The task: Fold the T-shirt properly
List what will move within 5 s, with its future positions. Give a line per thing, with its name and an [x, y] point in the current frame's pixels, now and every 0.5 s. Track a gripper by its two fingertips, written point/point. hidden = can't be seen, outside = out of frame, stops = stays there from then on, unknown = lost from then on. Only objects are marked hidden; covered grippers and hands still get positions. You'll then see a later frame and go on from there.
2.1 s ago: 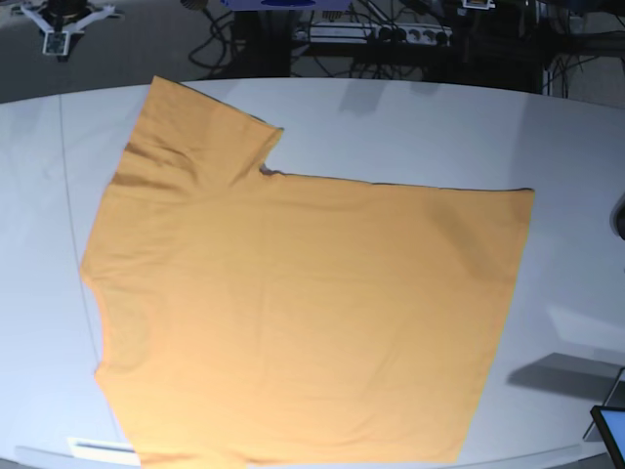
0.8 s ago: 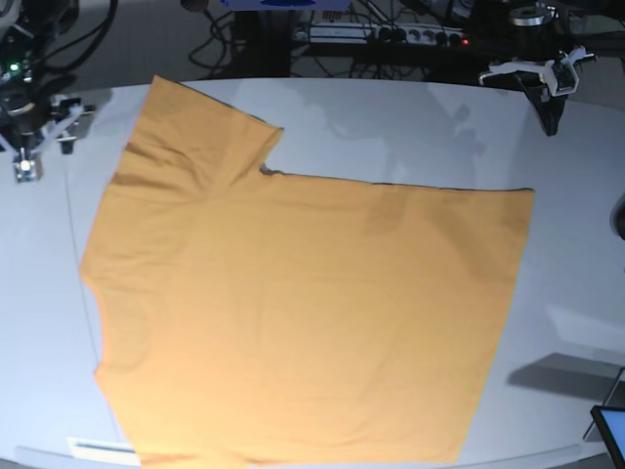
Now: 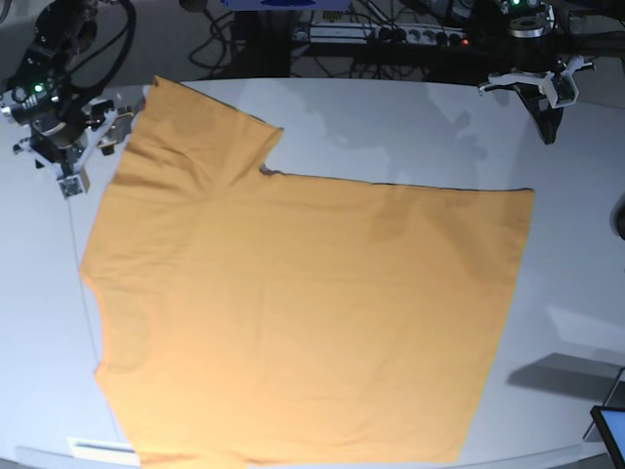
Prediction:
robot's left gripper: [544, 137]/[543, 137] [541, 130]/[540, 131] [541, 134]/[540, 135] [541, 139]/[540, 140] [543, 140]/[542, 141] [545, 143]/[544, 143] [545, 142]/[544, 142] [545, 141]/[544, 141] [544, 141]/[544, 141] [544, 141]/[544, 142] [562, 125]/[547, 131]
robot's right gripper: [107, 151]/[76, 159] [113, 159]/[82, 166] [95, 178]/[64, 186] [139, 198]/[103, 201] [179, 182]/[147, 184] [149, 198]/[121, 196] [139, 187]/[114, 183] [131, 194]/[107, 190] [131, 197]/[108, 193] [158, 197]/[134, 195] [148, 190]/[147, 190]

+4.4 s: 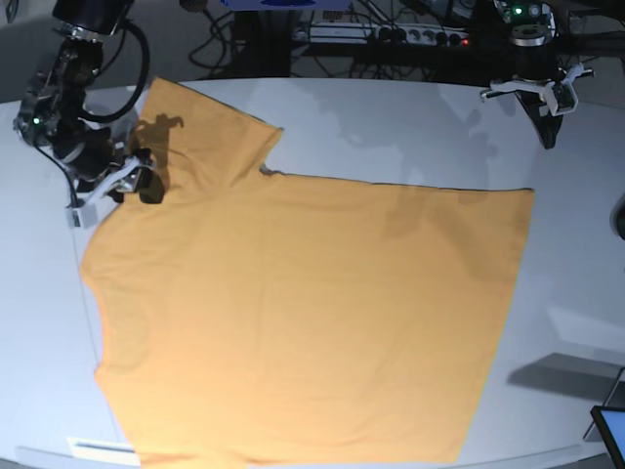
robot's left gripper: [544, 141]/[544, 141] [544, 135]/[539, 137] [600, 129]/[582, 140] [591, 143]/[574, 154] [572, 163]/[555, 170] [552, 170]/[536, 176] [549, 177]/[536, 185] [531, 199]/[518, 206] [520, 202]/[508, 209] [512, 202]/[511, 203] [514, 195]/[514, 195]
robot's right gripper: [157, 197]/[133, 195] [148, 190]/[147, 190] [148, 189]/[147, 189] [147, 186]/[147, 186] [147, 185]/[147, 185] [147, 185]/[147, 185] [147, 185]/[147, 185] [148, 185]/[147, 185] [148, 185]/[147, 185] [148, 185]/[147, 185] [143, 177]/[142, 177]

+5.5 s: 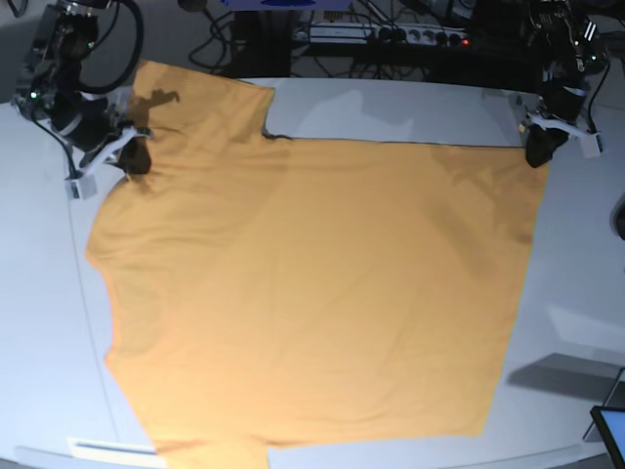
orange T-shirt: [298, 272] [295, 264] [295, 269] [297, 282] [297, 294] [298, 306] [299, 318] [300, 325] [300, 328] [295, 333] [295, 337]
robot's left gripper: [531, 161]/[530, 161] [531, 156]/[530, 157] [541, 173]/[540, 173] [549, 194]/[548, 195] [558, 217]/[557, 217] [560, 236]/[558, 237] [563, 247]/[562, 248] [559, 265]/[558, 266] [558, 280]/[557, 280] [537, 303]/[536, 304] [538, 305]/[536, 306]
robot's right gripper: [141, 166]/[140, 166] [133, 158]/[132, 158] [130, 173]/[129, 173] [128, 197]/[127, 197] [122, 220]/[121, 220] [120, 250]/[119, 250] [131, 266]/[130, 266] [137, 279]/[136, 279] [140, 296]/[139, 296] [128, 299]/[128, 299] [133, 323]/[132, 323]

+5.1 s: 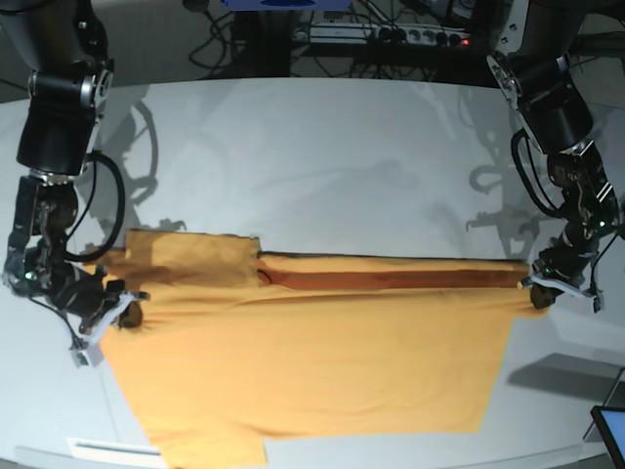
robot's left gripper: [537, 303]/[536, 303] [539, 316]/[538, 317] [515, 319]/[514, 320] [528, 330]/[510, 337] [533, 336]/[513, 345] [545, 340]/[518, 351] [548, 351]/[542, 352] [520, 321]/[520, 321] [513, 312]/[513, 312] [512, 316]/[512, 316] [503, 312]/[503, 312]
robot's right gripper: [134, 322]/[133, 322] [136, 320]/[135, 320] [134, 316]/[133, 316] [155, 322]/[154, 322] [153, 322]/[144, 322] [153, 345]/[117, 345] [131, 340]/[110, 344] [125, 317]/[125, 317] [169, 313]/[169, 313] [164, 311]/[164, 311] [153, 316]/[152, 316]

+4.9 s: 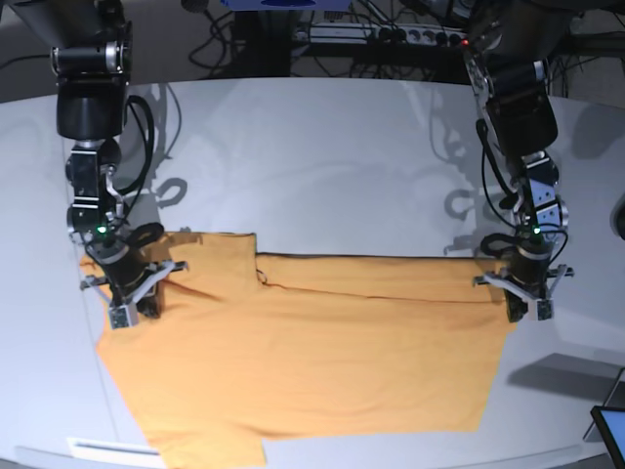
orange T-shirt: [294, 337] [293, 336] [290, 328] [288, 321] [288, 321] [287, 321] [288, 320] [289, 319] [291, 313] [290, 306] [289, 303]
robot's left gripper: [509, 317]/[509, 317] [489, 297]/[489, 297] [504, 269]/[504, 269] [521, 258]/[521, 258] [536, 301]/[536, 301] [504, 323]/[504, 323] [482, 321]/[482, 321] [487, 295]/[487, 295] [498, 266]/[498, 266] [514, 237]/[514, 237] [538, 248]/[538, 248]
robot's right gripper: [155, 317]/[154, 317] [153, 298]/[153, 299] [154, 282]/[154, 282] [155, 269]/[155, 269] [155, 269]/[155, 269] [155, 269]/[155, 269] [155, 270]/[155, 270] [152, 267]/[152, 267] [152, 259]/[152, 259] [154, 246]/[153, 246] [153, 240]/[153, 240]

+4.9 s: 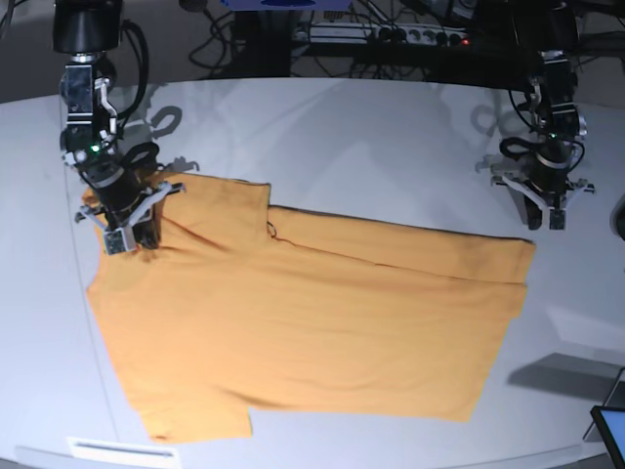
orange T-shirt: [289, 303] [288, 303] [287, 303] [287, 302] [292, 298] [299, 289] [300, 284] stops
robot's left gripper: [531, 225]/[530, 225] [514, 302]/[514, 302] [493, 322]/[493, 322] [460, 310]/[460, 310] [486, 281]/[486, 281] [500, 251]/[500, 251] [514, 227]/[514, 227] [506, 276]/[506, 276] [498, 276]/[498, 276] [491, 268]/[491, 268] [490, 243]/[490, 243]
robot's right gripper: [153, 240]/[153, 240] [153, 240]/[153, 240] [153, 240]/[153, 240] [153, 239]/[153, 240] [150, 238]/[149, 238] [150, 227]/[150, 227] [149, 218]/[149, 218] stops

